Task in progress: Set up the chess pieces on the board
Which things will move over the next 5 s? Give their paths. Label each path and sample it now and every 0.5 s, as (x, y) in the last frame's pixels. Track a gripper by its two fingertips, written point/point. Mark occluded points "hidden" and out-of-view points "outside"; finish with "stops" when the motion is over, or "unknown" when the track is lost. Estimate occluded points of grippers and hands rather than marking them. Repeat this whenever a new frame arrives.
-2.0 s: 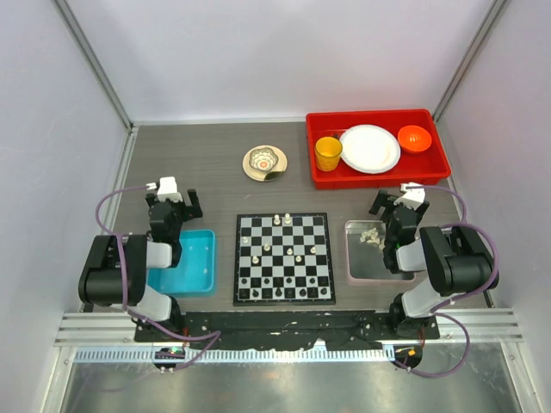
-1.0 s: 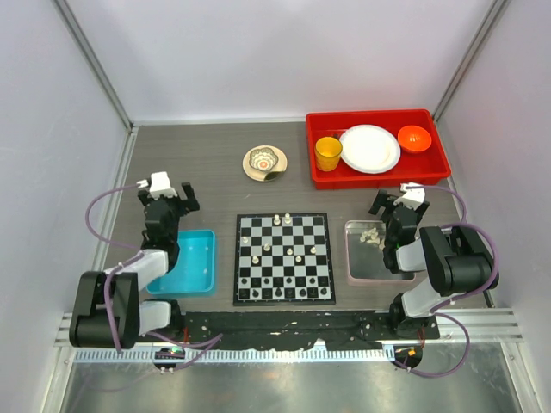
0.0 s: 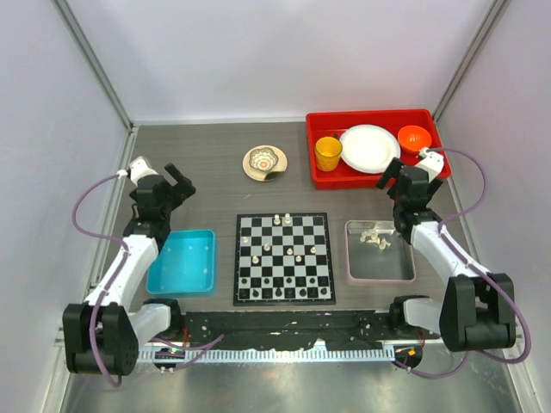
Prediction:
robot's left gripper: (164, 197)/(188, 181) (156, 191)/(181, 172) (165, 202)/(193, 191) (165, 209)/(195, 202) stops
robot's right gripper: (388, 176)/(415, 189) (386, 170)/(410, 183) (305, 186)/(327, 188) (243, 256)/(259, 249) (248, 262)/(261, 257) (250, 258)/(261, 254) (253, 258)/(260, 256) (251, 259)/(259, 257) stops

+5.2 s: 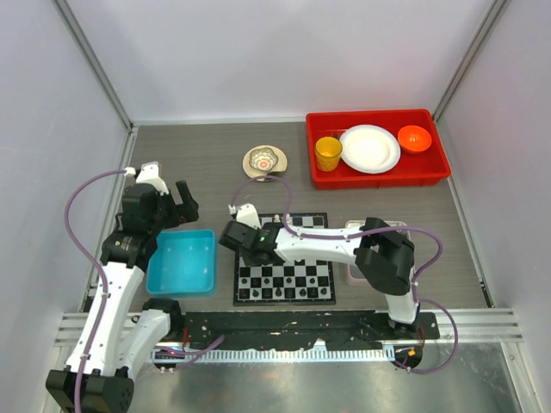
robot's right gripper: (252, 256)/(255, 255) (251, 211)/(254, 210) (251, 213)/(254, 212) (250, 217)/(253, 216) (247, 219)/(250, 218) (243, 218)/(246, 217) (243, 218)/(246, 217) (243, 219)/(248, 218) (241, 221)/(250, 218) (240, 212)/(251, 208) (263, 233)/(273, 229)

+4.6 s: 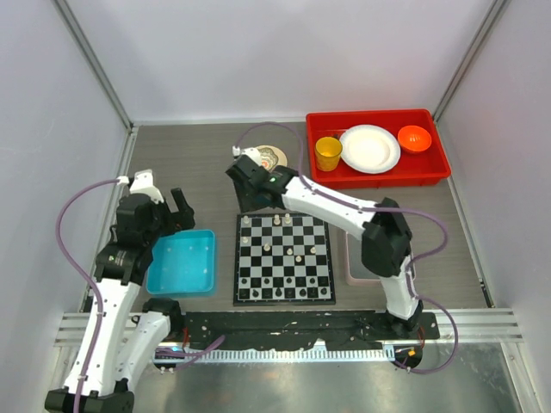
robot's right gripper: (244, 207)/(255, 203) (268, 246)/(277, 242) (260, 248)/(269, 245) (263, 244)/(273, 242) (266, 247)/(271, 245) (267, 246)/(269, 245) (258, 224)/(261, 223) stops

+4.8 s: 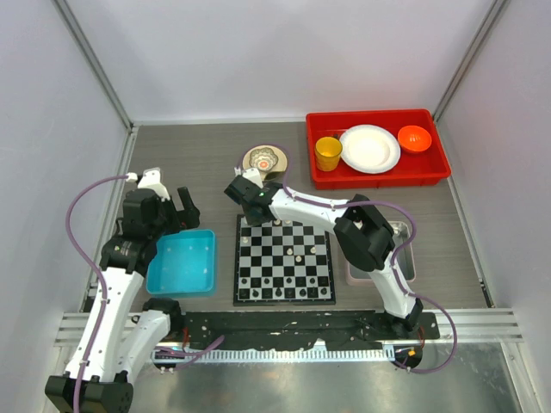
robot's right gripper: (256, 220)/(258, 220) (256, 221)/(258, 220) (254, 221)/(257, 220) (253, 222)/(259, 220) (253, 222)/(259, 220) (252, 223)/(260, 220) (251, 218)/(260, 215) (261, 214)/(270, 212) (245, 241)/(252, 238) (241, 244)/(248, 241) (240, 241)/(247, 238)

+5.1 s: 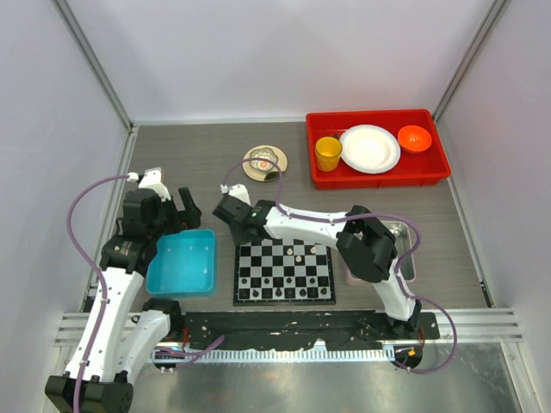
robot's right gripper: (239, 239)/(246, 236) (241, 235)/(247, 233) (243, 237)/(247, 235) (244, 234)/(247, 233) (245, 227)/(248, 226) stops

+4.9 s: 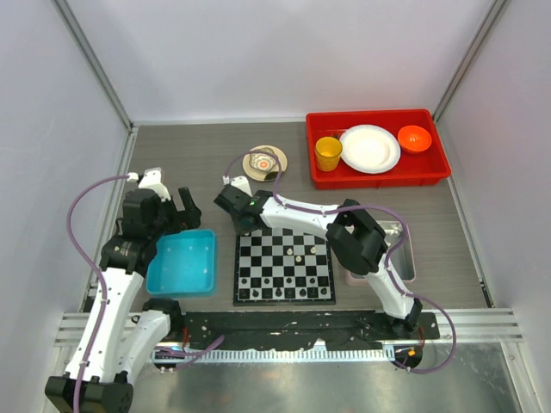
robot's right gripper: (242, 229)/(248, 227) (240, 224)/(247, 221) (264, 225)/(272, 222) (286, 244)/(294, 242) (285, 245)/(293, 243) (286, 248)/(294, 246) (287, 250)/(292, 248) (286, 247)/(288, 247) (258, 228)/(260, 227) stops

